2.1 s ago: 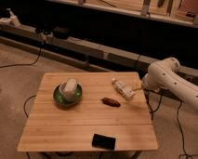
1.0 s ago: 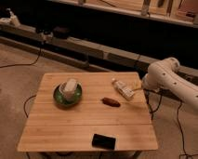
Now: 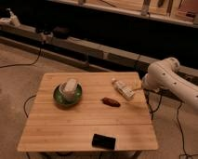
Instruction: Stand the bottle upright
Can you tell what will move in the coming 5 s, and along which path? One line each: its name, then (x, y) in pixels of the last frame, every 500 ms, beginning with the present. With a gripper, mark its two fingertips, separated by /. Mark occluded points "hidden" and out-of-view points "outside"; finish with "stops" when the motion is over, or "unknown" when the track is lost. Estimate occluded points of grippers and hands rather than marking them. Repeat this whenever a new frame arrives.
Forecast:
clear plastic bottle: (123, 90) (123, 90) (123, 90) (123, 90) (123, 90) (123, 90) (123, 90) (124, 89) (124, 88) (124, 86) (121, 80)
robot's right gripper: (155, 92)/(134, 91) (154, 88)/(135, 90) (153, 82)/(134, 87) (143, 77)/(126, 84) (132, 75)/(119, 86) (130, 77)/(120, 89) (126, 79)/(116, 91) (125, 81)/(115, 93) (126, 86)/(119, 93) (121, 86)/(120, 87) (120, 79)/(119, 80)

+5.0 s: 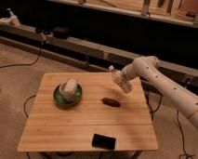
clear plastic bottle: (121, 80) (134, 83) (133, 81) (132, 80) (132, 79) (133, 80) (133, 87) (136, 99) (137, 100) (135, 99) (134, 98)
robot's right gripper: (120, 79)/(119, 80) (134, 81)/(133, 82) (133, 80)/(132, 80) (132, 79)/(131, 80) (133, 78)/(132, 78) (132, 78)/(132, 78) (133, 84)/(132, 85) (137, 99)/(136, 99) (137, 99)/(136, 99) (135, 96)/(134, 97) (134, 96)/(133, 97)

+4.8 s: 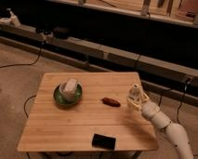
clear plastic bottle: (134, 98) (134, 98) (134, 99) (134, 99) (134, 99) (140, 97) (139, 97) (132, 95) (132, 97) (133, 99) (133, 102)
robot's right gripper: (134, 96)/(133, 97) (134, 96)/(133, 97) (134, 96)/(133, 97) (134, 97)/(133, 97) (134, 96)/(133, 97) (143, 92)/(142, 93) (140, 94)/(139, 95) (132, 94)/(131, 94) (132, 98)/(131, 98) (136, 95)/(128, 101) (140, 94)/(125, 105)

